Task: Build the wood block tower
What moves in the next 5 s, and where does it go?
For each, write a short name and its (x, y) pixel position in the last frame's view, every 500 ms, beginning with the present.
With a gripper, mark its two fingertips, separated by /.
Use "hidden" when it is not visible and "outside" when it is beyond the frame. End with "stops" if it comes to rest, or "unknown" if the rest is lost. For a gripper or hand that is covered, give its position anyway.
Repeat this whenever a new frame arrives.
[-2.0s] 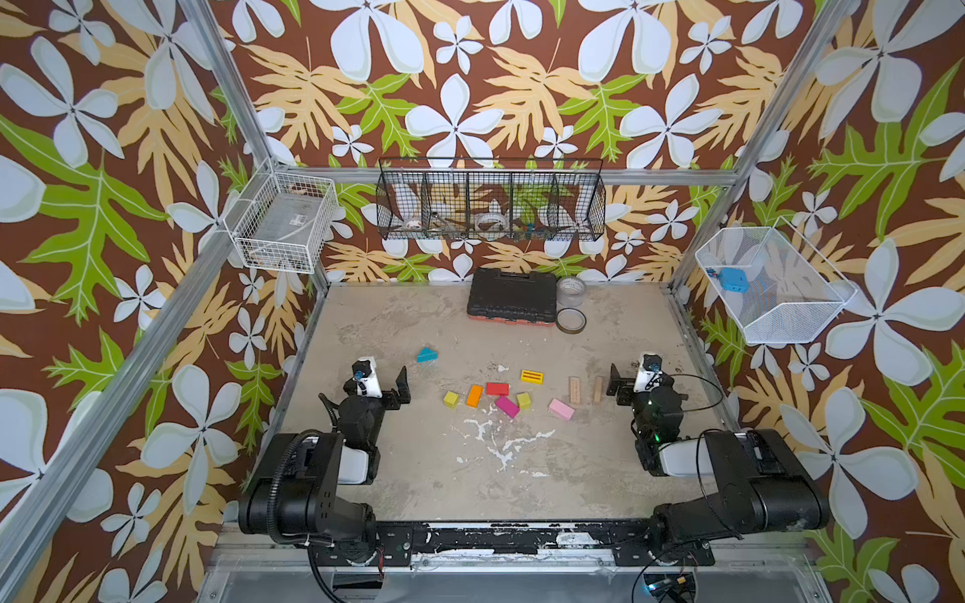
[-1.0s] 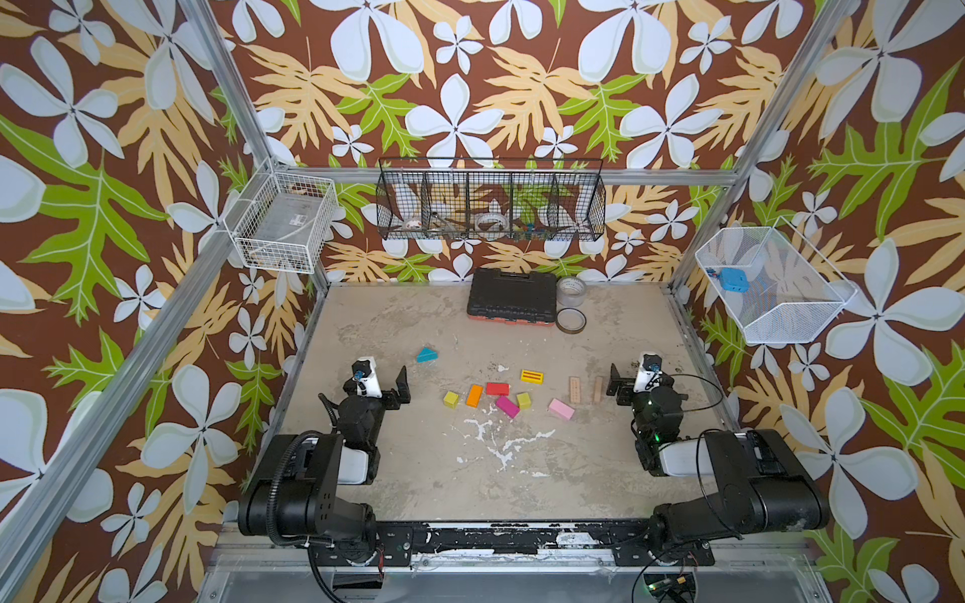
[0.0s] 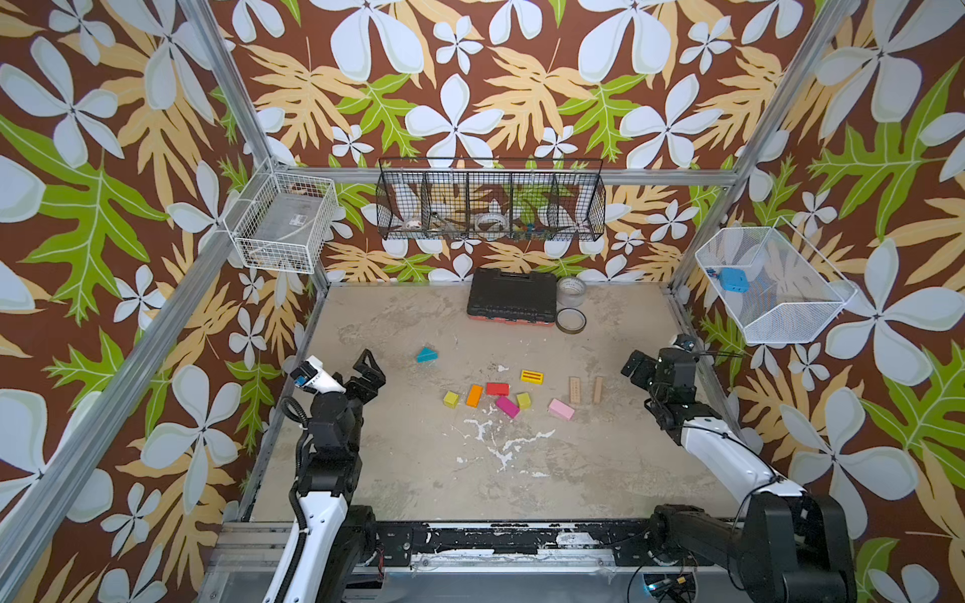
robot's left gripper: (339, 374)/(368, 352) (393, 380)/(419, 365) (401, 365)/(431, 354) (401, 359)/(432, 348) (404, 360)/(433, 349) (404, 360)/(433, 349) (409, 353)/(438, 342) (415, 381)/(451, 377) (410, 388)/(447, 385) stops
robot's right gripper: (633, 355)/(668, 373) (626, 380)/(659, 401) (612, 334)/(649, 349) (601, 383)/(628, 390) (594, 389)/(615, 393) (594, 390)/(608, 393) (604, 391)/(606, 391) (618, 394)/(621, 394) (617, 392)/(620, 392) (606, 390)/(614, 390) (597, 390)/(610, 389)

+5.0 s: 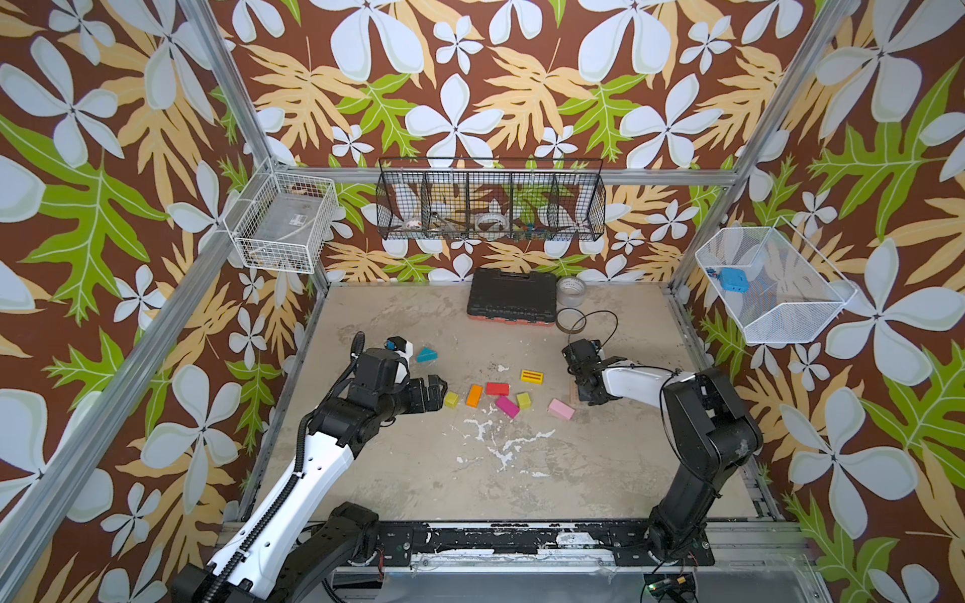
robot's right gripper: (597, 390)/(610, 389) (595, 390)/(615, 391) (592, 386)/(607, 387) (593, 392)/(602, 392) (588, 392)/(601, 393) (577, 394)/(606, 396) (567, 393)/(603, 393) (572, 395)/(608, 395) (568, 392)/(602, 393) (565, 390)/(594, 390) (565, 388)/(591, 388)

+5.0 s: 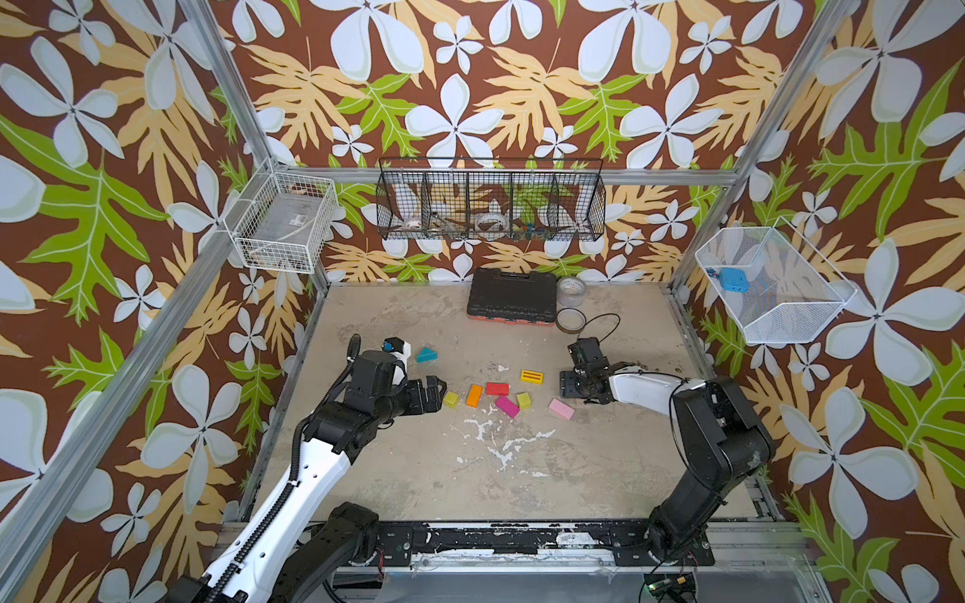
robot's right gripper: (565, 388)/(591, 388) (570, 386)/(590, 387) (573, 385)/(593, 387) (574, 385)/(591, 386) (573, 384)/(592, 385) (571, 387)/(602, 389) (549, 394)/(586, 394) (547, 415)/(584, 418) (545, 429)/(582, 430) (541, 442)/(577, 441) (539, 427)/(577, 427)

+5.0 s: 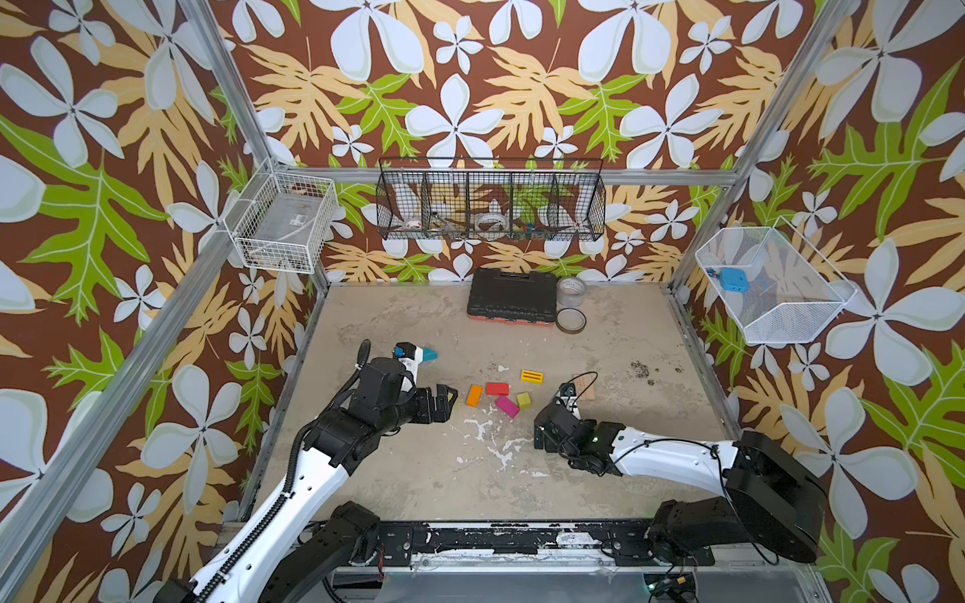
robot's right gripper: (539, 427)/(577, 427) (543, 417)/(577, 421) (538, 407)/(568, 409) (543, 406)/(561, 407) (541, 379)/(561, 381) (564, 349)/(584, 351) (573, 376)/(593, 378) stops

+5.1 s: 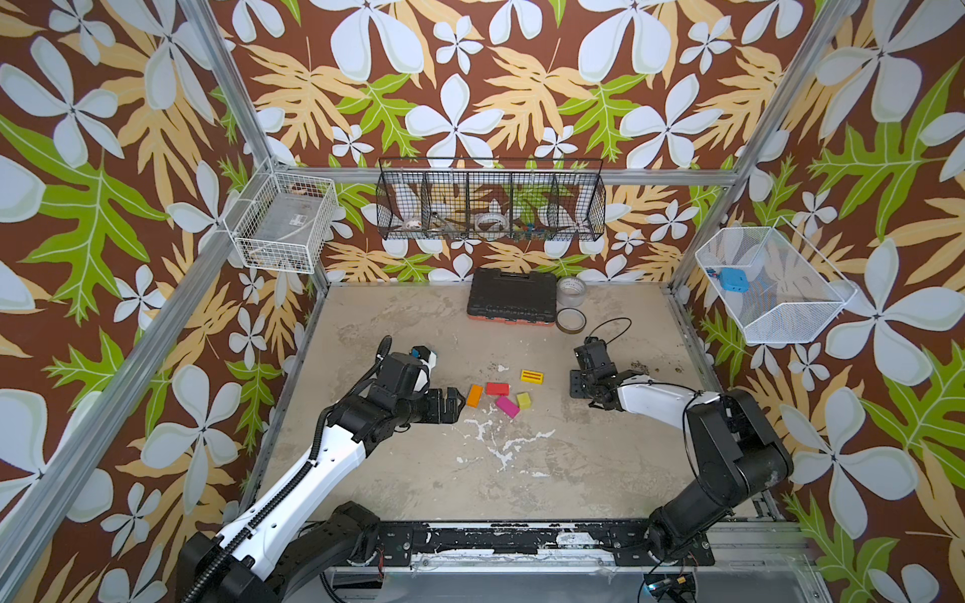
robot's right gripper: (573, 382)/(593, 382) (574, 380)/(593, 381) (573, 379)/(592, 380) (570, 379)/(595, 380) (572, 377)/(593, 379) (572, 377)/(593, 379) (572, 378)/(593, 380) (572, 380)/(604, 383) (526, 382)/(559, 376) (507, 400)/(532, 392) (516, 405)/(540, 400)

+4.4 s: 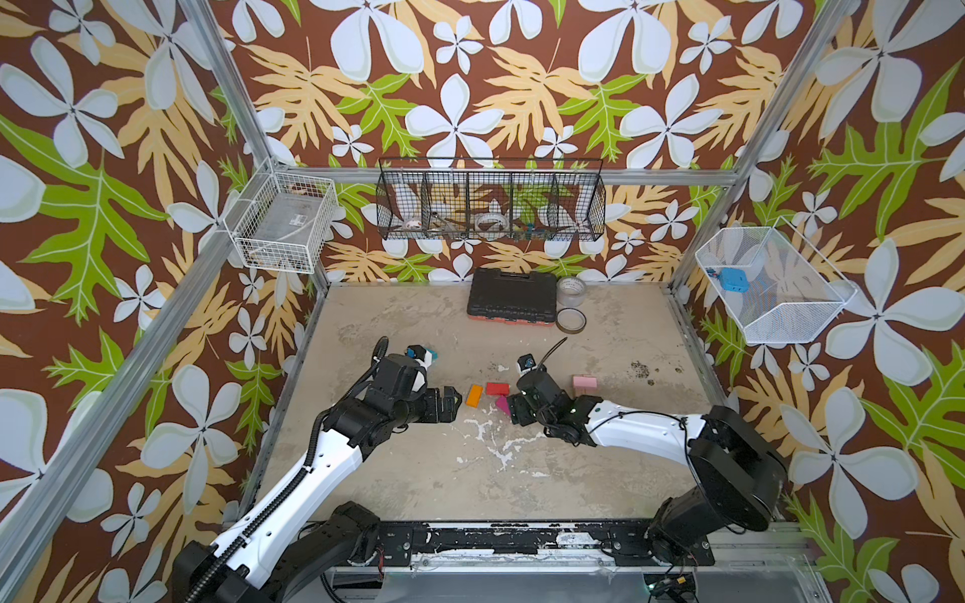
robot's right gripper: (508, 401)/(535, 392) (513, 409)/(535, 403) (512, 372)/(541, 371) (518, 370)/(546, 370) (518, 371)/(542, 371) (519, 375)/(545, 376) (522, 378)/(539, 379) (555, 394)/(575, 395) (589, 395)/(610, 397) stops

